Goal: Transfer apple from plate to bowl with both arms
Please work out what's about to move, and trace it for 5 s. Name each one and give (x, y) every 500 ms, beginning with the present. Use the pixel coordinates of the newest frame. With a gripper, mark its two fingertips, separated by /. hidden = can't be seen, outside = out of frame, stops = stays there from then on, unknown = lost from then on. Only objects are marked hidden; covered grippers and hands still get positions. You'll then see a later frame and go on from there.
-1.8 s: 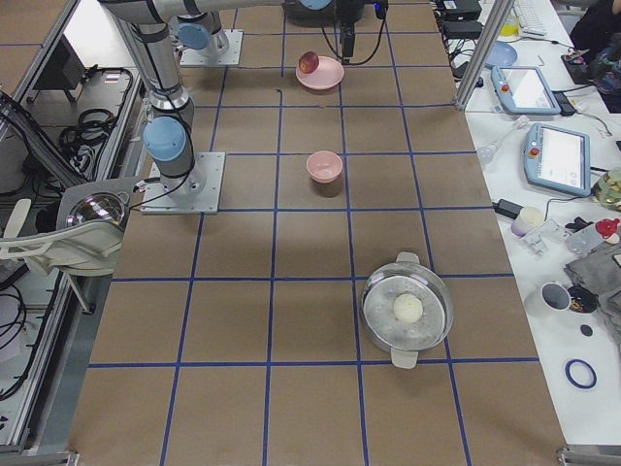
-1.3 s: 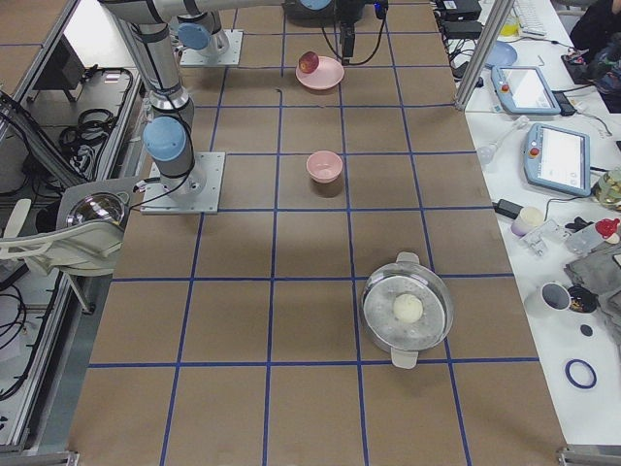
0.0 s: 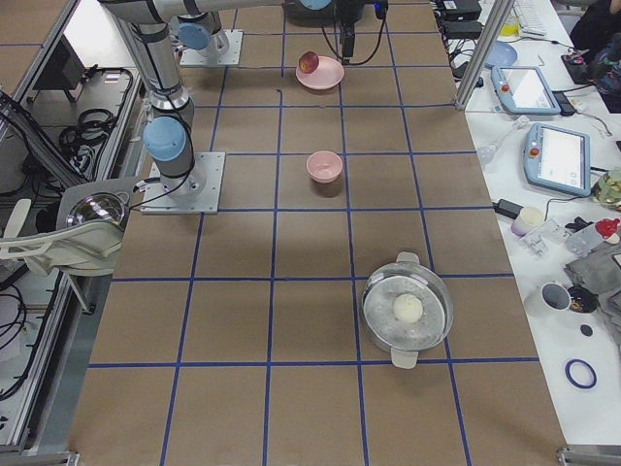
red apple: (309, 62) (309, 62) (309, 62) (309, 62) hidden hidden (309, 62) (309, 62) (310, 61) (318, 56) (327, 50)
small pink bowl: (324, 167) (324, 167) (324, 167) (324, 167) (324, 167) (324, 167) (324, 167) (322, 167) (318, 163) (319, 147) (321, 130)
left gripper: outside outside outside outside outside outside (308, 63)/(310, 53) (308, 65)/(310, 55) (309, 68)/(312, 57) (320, 61)/(320, 51) (330, 54)/(328, 45)
right gripper: (346, 64)/(347, 56) (346, 65)/(347, 57) (346, 65)/(347, 58) (346, 66)/(347, 58) (345, 97)/(347, 90) (340, 132)/(342, 124) (323, 170)/(326, 160) (318, 184)/(319, 176) (319, 178)/(320, 173) (321, 161)/(322, 156) (322, 144)/(323, 139)

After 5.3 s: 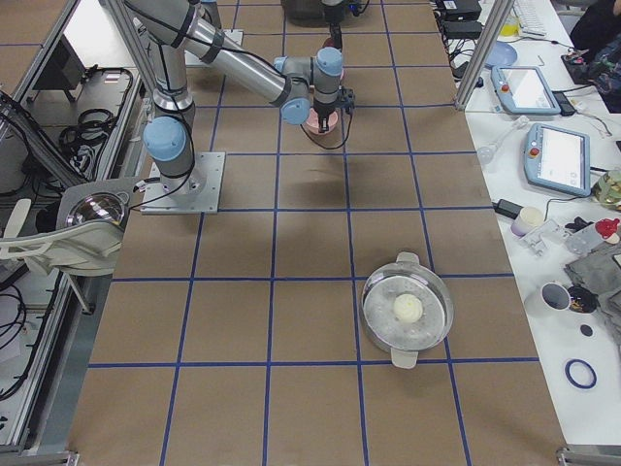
red apple: (332, 47) (328, 60) (324, 73) (323, 88) (322, 103) (321, 118) stops
left gripper: (337, 49)/(333, 41) (333, 65)/(328, 55) (329, 80)/(324, 69) (330, 94)/(323, 83) (330, 108)/(323, 96) (331, 122)/(322, 109) (338, 104)/(330, 92) outside outside outside outside
right gripper: (323, 133)/(324, 128) (333, 115)/(334, 108) (342, 97)/(344, 89) (343, 88)/(344, 80) (344, 79)/(345, 71) (345, 70)/(346, 62) stops

